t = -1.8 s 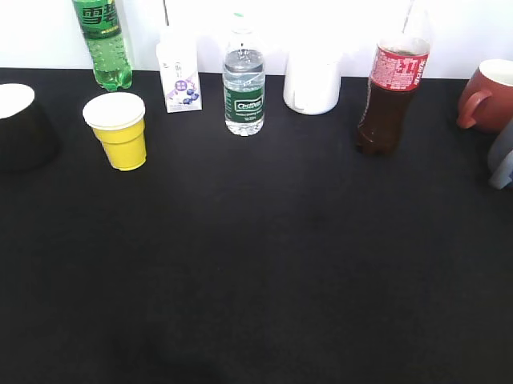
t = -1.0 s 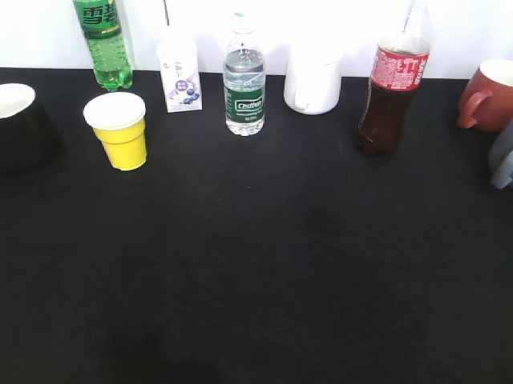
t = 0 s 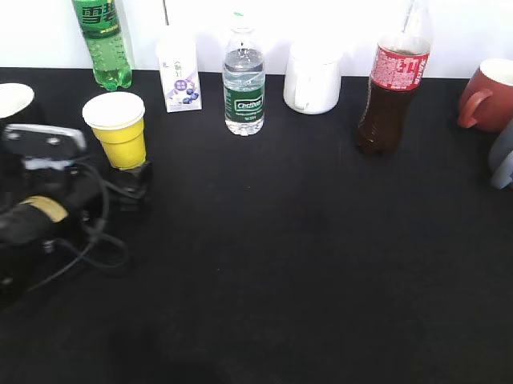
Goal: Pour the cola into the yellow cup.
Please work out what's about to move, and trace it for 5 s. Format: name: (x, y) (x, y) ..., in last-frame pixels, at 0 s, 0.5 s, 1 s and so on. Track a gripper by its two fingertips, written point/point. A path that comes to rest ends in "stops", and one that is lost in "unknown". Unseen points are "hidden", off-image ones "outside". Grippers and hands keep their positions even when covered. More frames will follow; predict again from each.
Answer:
yellow cup: (117, 130) (121, 129) (148, 125) (163, 141) (163, 141) (162, 140) (161, 138) (161, 138) (186, 137) (250, 136) (277, 136)
cola bottle with red label: (395, 78) (395, 78) (395, 78) (395, 78) (395, 78) (395, 78) (395, 78) (394, 77) (398, 74) (412, 68) (415, 68)
robot's left gripper: (101, 166)/(146, 170) (126, 143)/(154, 145) (173, 139)/(195, 153) (191, 153)/(210, 172) (191, 153)/(210, 172) (191, 152)/(210, 171) (192, 150)/(210, 169) (192, 150)/(210, 169) (203, 155)/(222, 175) (290, 152)/(312, 175) (288, 154)/(310, 175)
robot's right gripper: outside outside outside outside (401, 110)/(451, 103) (370, 119)/(417, 120) (375, 95)/(421, 95) (370, 96)/(399, 96) (381, 74)/(414, 69) (407, 80)/(441, 50) (410, 91)/(436, 54)

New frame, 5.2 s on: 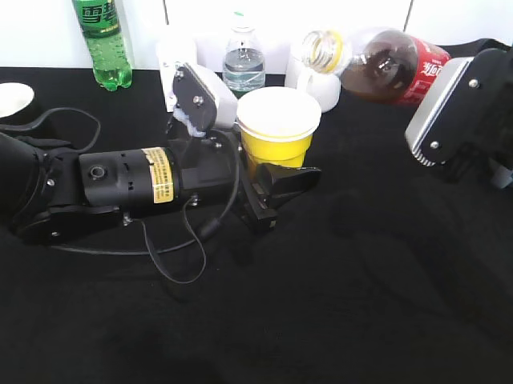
yellow cup: (277, 136) (281, 142) (281, 139) (281, 139) (281, 140) (281, 140) (282, 136) (181, 95) (149, 130) (135, 153) (135, 154)
cola bottle with red label: (412, 70) (407, 58) (402, 58) (398, 64) (396, 64) (397, 61) (433, 36) (450, 32) (448, 35) (448, 35) (444, 42)
robot's left gripper: (288, 154)/(310, 175) (292, 160)/(313, 183) (293, 157)/(315, 180) (294, 157)/(315, 180) (294, 157)/(315, 180) (293, 157)/(315, 180) (296, 154)/(317, 177) (193, 112)/(214, 123) (165, 139)/(187, 149) (147, 162)/(172, 171) (111, 190)/(146, 201)
robot's right gripper: (416, 91)/(439, 53) (426, 71)/(446, 31) (428, 65)/(445, 24) (430, 65)/(443, 24) (431, 64)/(443, 24) (433, 58)/(446, 18) (418, 70)/(452, 43) (417, 63)/(453, 51) (417, 63)/(453, 51) (414, 66)/(450, 54) (413, 66)/(448, 59)

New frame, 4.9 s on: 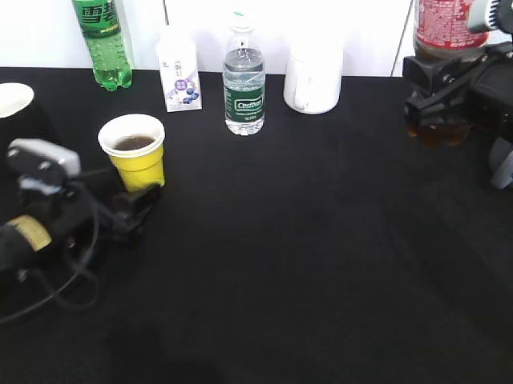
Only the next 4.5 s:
cola bottle with red label: (450, 34) (413, 83) (409, 102) stops
robot's left gripper: (119, 183)/(154, 194) (70, 197)/(109, 210) (74, 193)/(113, 208) (88, 226)/(124, 231) (3, 182)/(54, 191) outside stops
robot's right gripper: (414, 65)/(450, 55) (382, 107)/(413, 103) (378, 151)/(425, 146) (396, 197)/(445, 188) outside outside stops

